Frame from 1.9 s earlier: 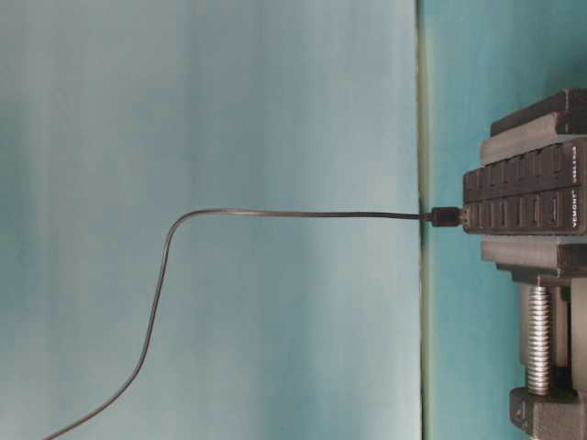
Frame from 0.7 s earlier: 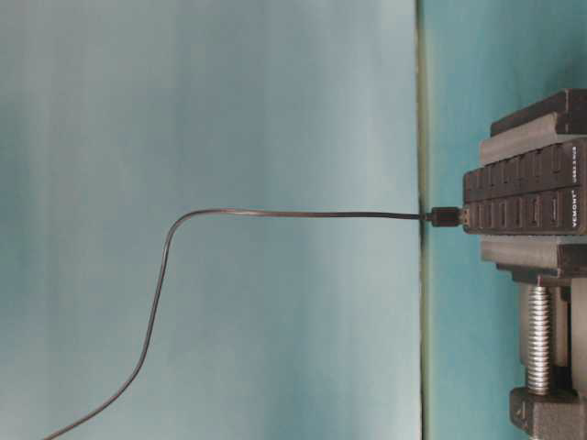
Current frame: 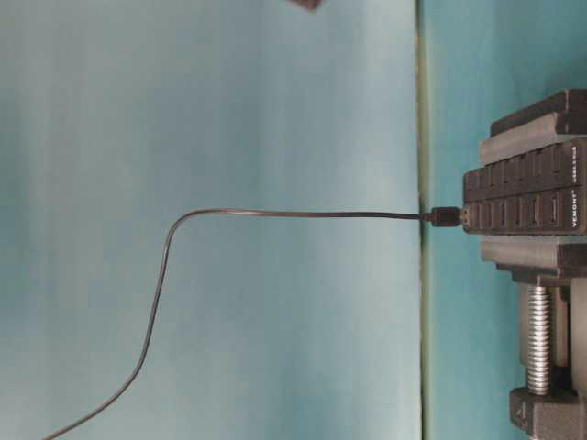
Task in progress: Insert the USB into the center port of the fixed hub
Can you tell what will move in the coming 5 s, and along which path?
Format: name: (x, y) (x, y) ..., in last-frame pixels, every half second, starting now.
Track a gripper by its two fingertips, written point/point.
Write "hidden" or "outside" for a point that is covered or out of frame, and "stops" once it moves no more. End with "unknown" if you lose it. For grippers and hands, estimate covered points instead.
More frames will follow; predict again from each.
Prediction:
black USB plug: (448, 216) (448, 216) (448, 216) (448, 216) (448, 216) (448, 216) (448, 216) (448, 216) (447, 217) (435, 221) (422, 224)
black robot gripper: (316, 6)/(313, 8) (353, 79)/(350, 79) (395, 133)/(392, 133) (421, 167)/(418, 167) (432, 182)/(429, 182) (426, 193)/(426, 191) (429, 209)/(435, 204) (446, 220)/(451, 215) (444, 223)/(446, 219) (428, 227)/(428, 224) (411, 231)/(410, 228)

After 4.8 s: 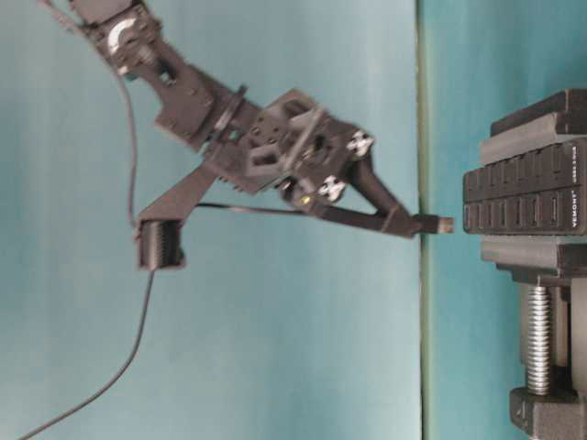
black USB plug: (428, 224) (412, 224) (405, 226) (419, 222) (437, 217) (455, 218) (470, 219) (475, 221) (474, 220) (475, 214) (479, 211)
black robot gripper: (417, 230)/(416, 227) (399, 233)/(398, 230) (391, 237)/(389, 233) (404, 232)/(402, 228) (422, 228)/(420, 224) (440, 229)/(438, 225) (455, 229)/(452, 226) (460, 231)/(458, 227) (460, 229)/(457, 225) (461, 222)/(458, 219) (466, 218)/(464, 215)

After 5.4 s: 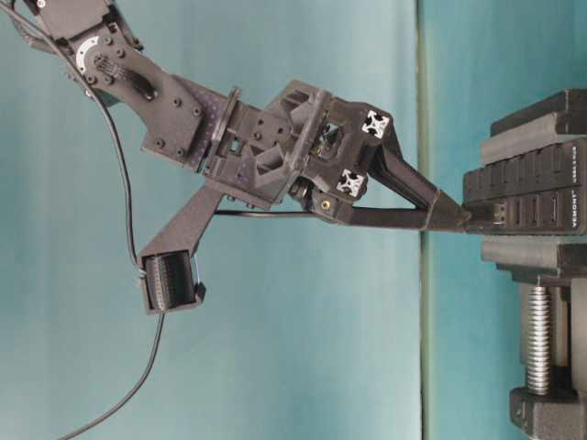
black robot gripper: (469, 222)/(466, 218) (475, 225)/(472, 222) (480, 225)/(476, 221) (488, 220)/(478, 216) (501, 211)/(479, 209) (513, 204)/(480, 202) (473, 212)/(446, 209) (431, 203)/(407, 201) (394, 174)/(371, 176) (371, 149)/(348, 156) (354, 119)/(331, 130)

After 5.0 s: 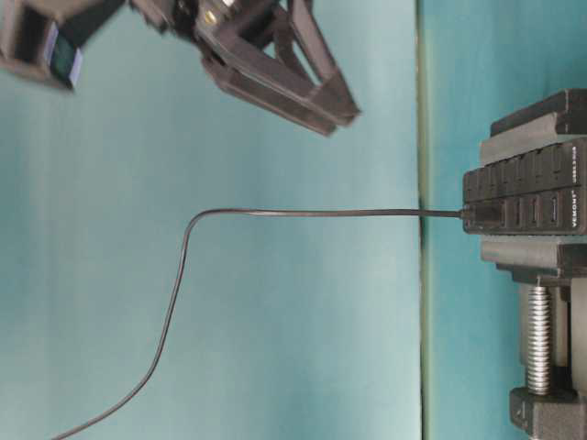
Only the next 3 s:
black robot gripper: (354, 119)/(331, 130) (343, 106)/(322, 121) (368, 104)/(346, 119) (389, 104)/(363, 120) (390, 103)/(364, 120) (396, 103)/(370, 120) (401, 103)/(374, 119)

